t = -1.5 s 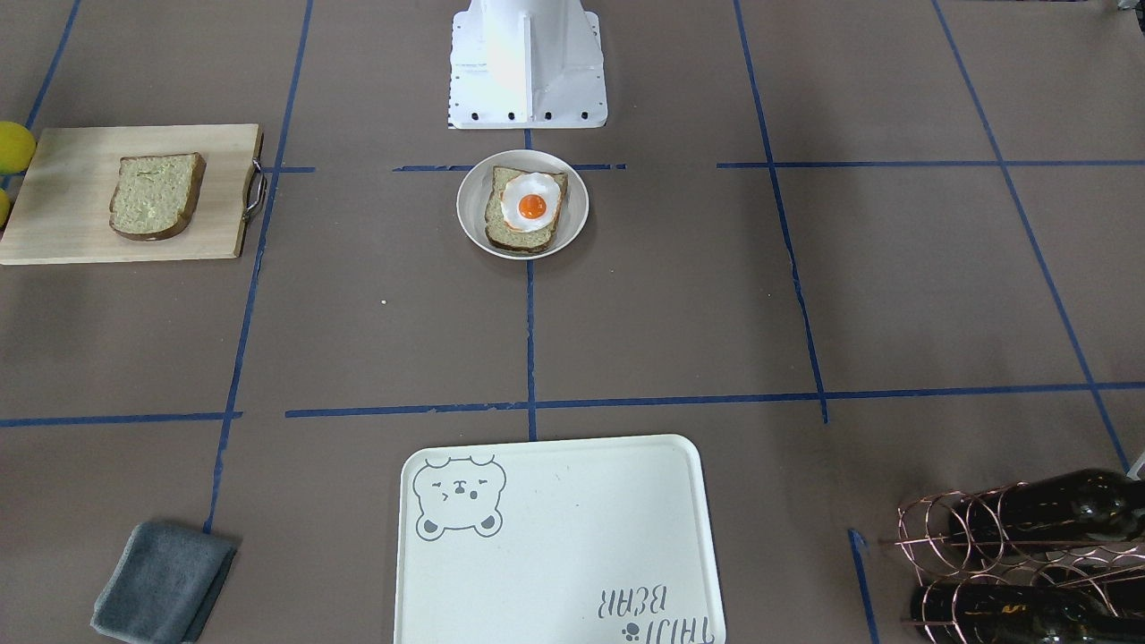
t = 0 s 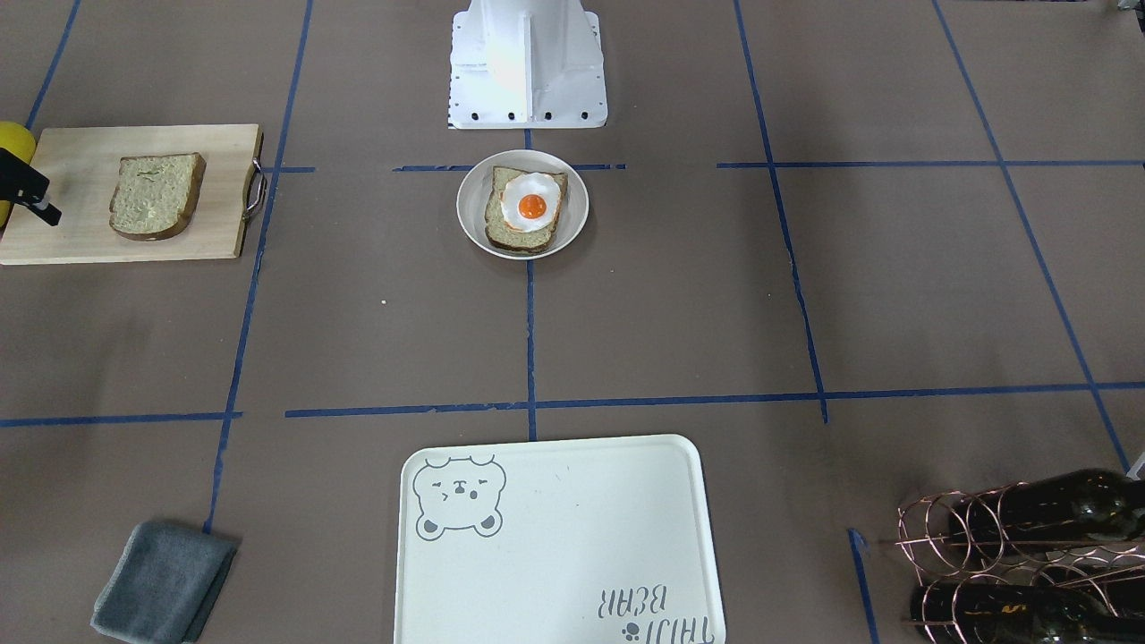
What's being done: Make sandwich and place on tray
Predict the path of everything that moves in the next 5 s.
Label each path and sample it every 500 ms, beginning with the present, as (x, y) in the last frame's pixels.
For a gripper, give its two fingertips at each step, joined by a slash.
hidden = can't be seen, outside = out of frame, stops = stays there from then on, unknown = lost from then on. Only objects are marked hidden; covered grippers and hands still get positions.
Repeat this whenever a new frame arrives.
plain bread slice: (156, 195) (156, 195) (156, 195) (158, 194) (159, 193) (172, 190) (187, 186) (258, 191) (364, 202) (439, 202) (500, 198)
robot's right gripper: (57, 222)/outside (116, 229)/(66, 239) (123, 212)/(83, 223) (134, 204)/(102, 214) (136, 203)/(115, 210) (128, 206)/(126, 206) (140, 196)/(138, 197) (201, 201)/(199, 203) (316, 211)/(314, 213) (452, 205)/(450, 206) (501, 197)/(499, 199)

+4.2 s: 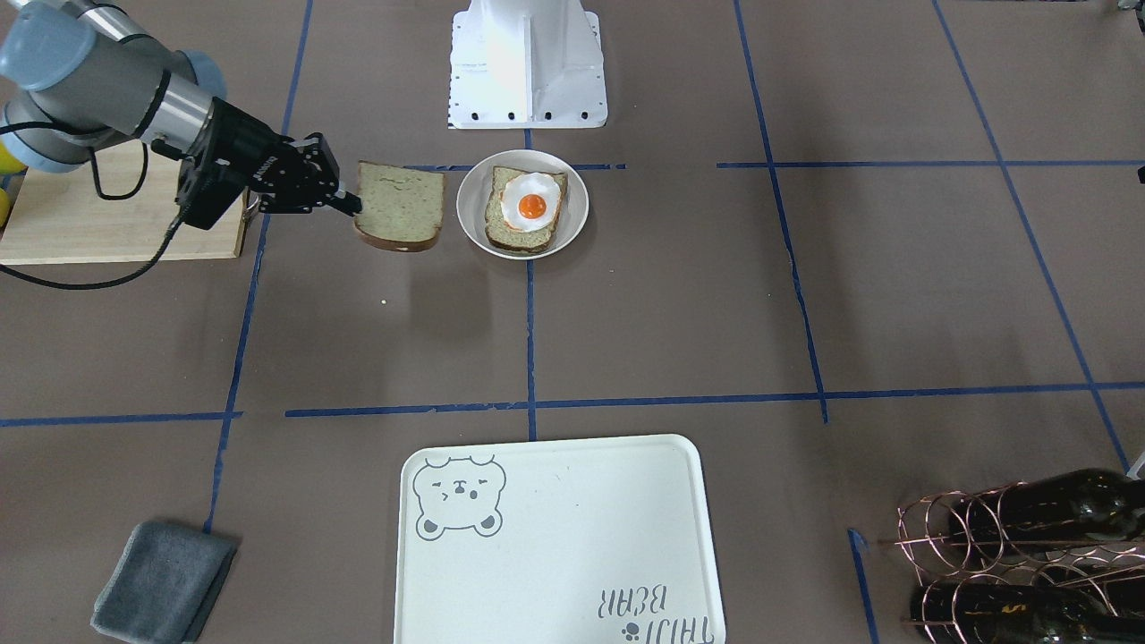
plain bread slice: (399, 206) (459, 201) (520, 196) (530, 196) (525, 198) stops
robot's left gripper: outside outside outside outside outside outside outside outside outside/(1139, 223) (1011, 264)/(947, 226) (754, 222)/(699, 198)
robot's right gripper: (361, 210)/(359, 211) (482, 201)/(480, 202) (501, 197)/(499, 198) (492, 200)/(490, 201) (485, 203)/(482, 204) (487, 205)/(451, 221) (416, 256)/(360, 274) (222, 325)/(153, 342) outside outside outside

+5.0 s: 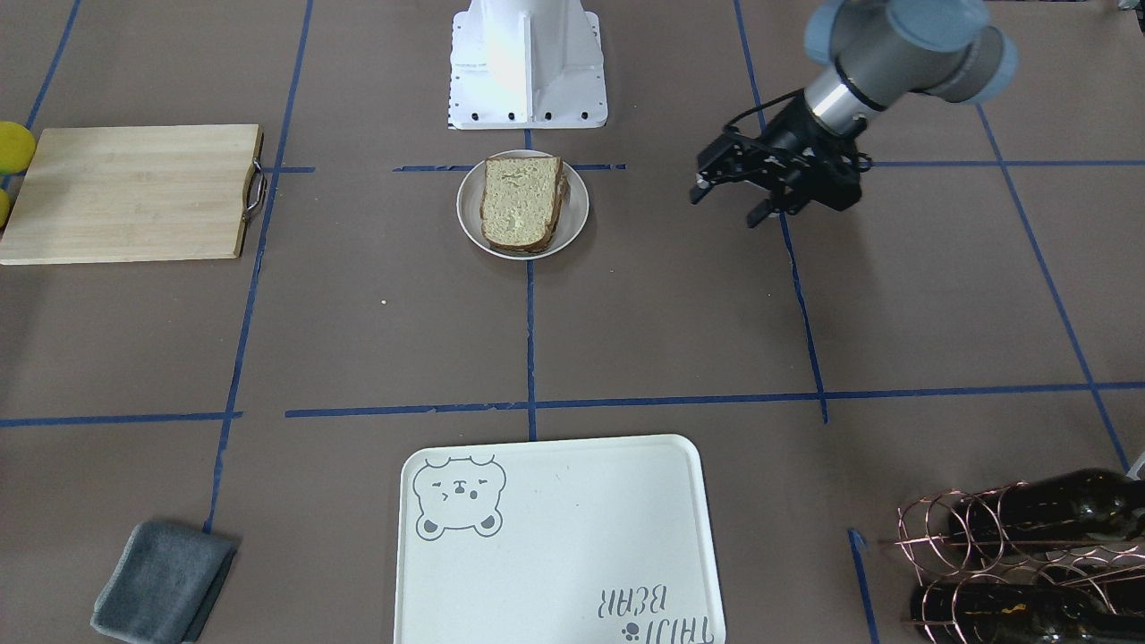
plain bread slice: (521, 200) (521, 200) (520, 200) (518, 200) (517, 199) (517, 210) (524, 252) (532, 293) (529, 412) (535, 513) (557, 554)
round white plate: (522, 204) (522, 204) (522, 204) (521, 203) (520, 203) (521, 213) (528, 253) (535, 293) (542, 407) (550, 503) (562, 542)
bread slice with egg topping: (524, 209) (524, 209) (524, 209) (523, 209) (521, 208) (523, 219) (530, 260) (537, 300) (540, 414) (548, 509) (562, 543)
fried egg: hidden hidden hidden hidden hidden hidden hidden hidden hidden (554, 499) (566, 534)
robot's left gripper: (754, 222)/(699, 198) (638, 205)/(587, 189) (604, 211)/(571, 203) (593, 208)/(571, 202) (587, 202)/(572, 198) (579, 198)/(577, 198) (582, 197)/(579, 196) (607, 262)/(605, 262) (627, 407)/(624, 407) (630, 498)/(627, 498) (645, 534)/(638, 535)

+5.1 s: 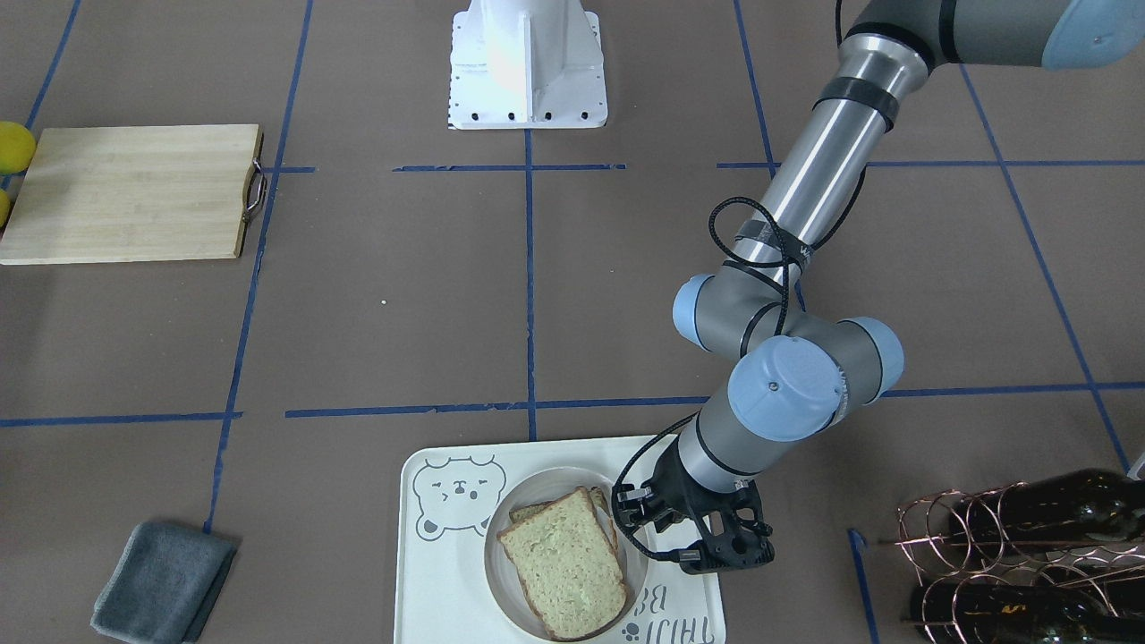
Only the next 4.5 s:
robot's left gripper: (649, 533)/(627, 535) (671, 532)/(600, 527) (743, 483)/(668, 466) (915, 407)/(836, 377) outside/(1127, 308) outside outside outside outside outside

